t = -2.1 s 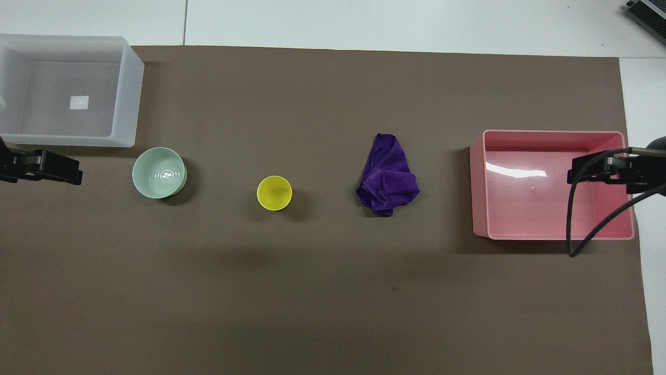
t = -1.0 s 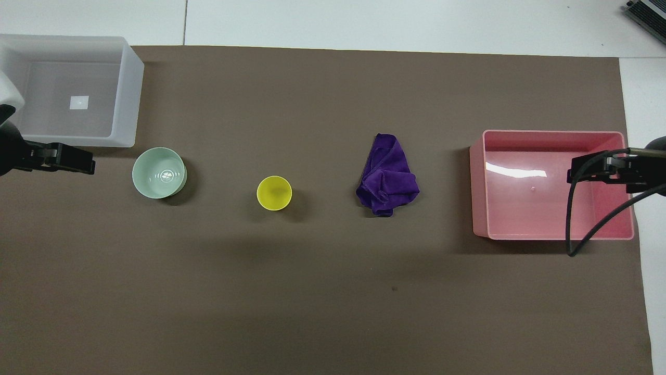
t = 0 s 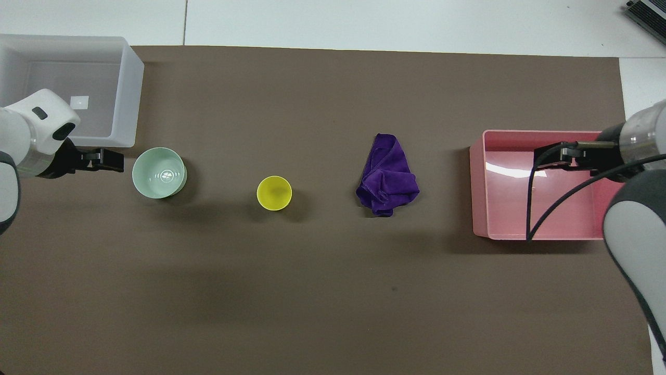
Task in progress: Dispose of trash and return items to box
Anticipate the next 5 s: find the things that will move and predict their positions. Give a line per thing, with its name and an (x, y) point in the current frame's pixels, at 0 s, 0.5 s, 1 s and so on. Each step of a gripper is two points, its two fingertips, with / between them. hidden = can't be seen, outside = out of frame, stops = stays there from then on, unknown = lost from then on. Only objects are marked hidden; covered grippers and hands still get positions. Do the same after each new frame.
pale green bowl: (159, 173) (159, 173) (159, 173) (161, 173) (164, 170) (137, 151) (102, 128) (76, 104) (64, 84) (63, 80) (68, 84)
purple cloth: (387, 178) (387, 178) (387, 178) (387, 178) (387, 178) (387, 177) (388, 178) (396, 180) (426, 180) (488, 172) (565, 167)
robot's left gripper: (120, 165)/(74, 166) (137, 169)/(96, 173) (157, 169)/(120, 173) (149, 172)/(137, 173) (142, 171)/(141, 171) (111, 154)/(110, 155) (79, 133)/(78, 133) (45, 106)/(44, 106) (40, 90)/(39, 91) (39, 86)/(38, 86) (47, 91)/(46, 92)
robot's right gripper: (591, 169)/(537, 164) (503, 150)/(457, 148) (446, 147)/(406, 147) (420, 151)/(382, 150) (400, 163)/(364, 164) (393, 169)/(377, 170) (389, 168)/(388, 168) (404, 172)/(402, 172) (441, 171)/(440, 171) (497, 160)/(495, 160) (608, 154)/(605, 154)

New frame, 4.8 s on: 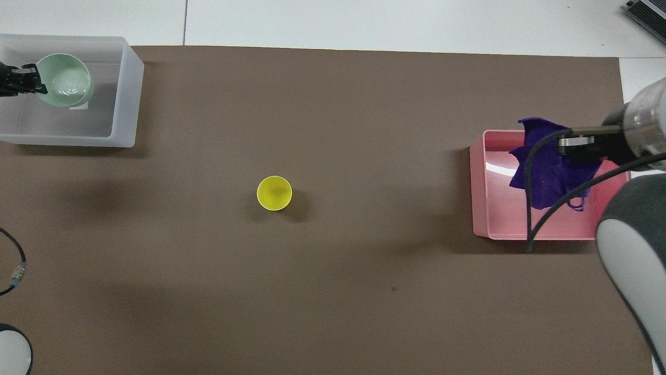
pale green bowl: (63, 80) (79, 92) (82, 97) (81, 99) (81, 99) hidden (81, 99) stops
yellow cup: (275, 193) (275, 193) (275, 193) (275, 193) (275, 193) (275, 193) (275, 193) (275, 193) (275, 193) (270, 184) (240, 159)
purple cloth: (556, 165) (585, 171) (562, 186) (555, 188) (550, 188) (539, 193) stops
robot's left gripper: (41, 87)/(40, 87) (56, 99)/(55, 100) (58, 103)/(56, 104) (57, 86)/(28, 96) (74, 97)/(33, 104) (146, 122)/(103, 126) (234, 147)/(194, 150) (271, 177)/(233, 178) (269, 185)/(245, 186) (259, 185)/(258, 185) (230, 161)/(229, 161)
robot's right gripper: (580, 154)/(578, 154) (621, 163)/(619, 163) (581, 182)/(579, 182) (549, 177)/(547, 177) (535, 184)/(534, 184) (547, 180)/(526, 178) (562, 174)/(520, 167) (595, 181)/(546, 171) (631, 189)/(576, 182) (648, 191)/(591, 187) (652, 191)/(595, 186)

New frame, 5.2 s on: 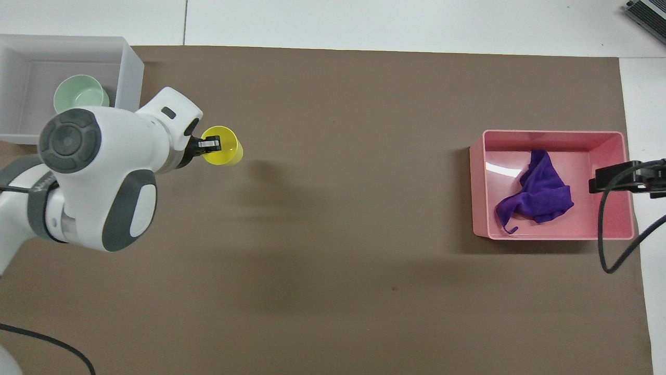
yellow cup: (222, 146) (145, 112) (73, 95) (54, 79) (59, 82) (66, 89) (75, 94) stops
robot's left gripper: (204, 145)/(203, 145) (128, 112)/(126, 112) (44, 95)/(43, 95) (24, 75)/(22, 75) (38, 83)/(37, 83) (43, 88)/(42, 88) (55, 94)/(53, 94) (61, 96)/(53, 98) (62, 84)/(24, 91) (58, 95)/(12, 96) (88, 143)/(37, 139)

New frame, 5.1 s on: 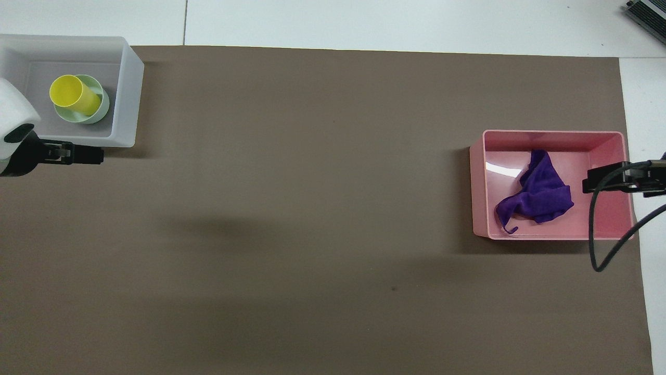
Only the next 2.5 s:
robot's left gripper: (98, 154)/(47, 150) (91, 165)/(35, 160) (75, 156)/(16, 151) (79, 165)/(22, 160) (76, 163)/(18, 165) (75, 161)/(17, 163)

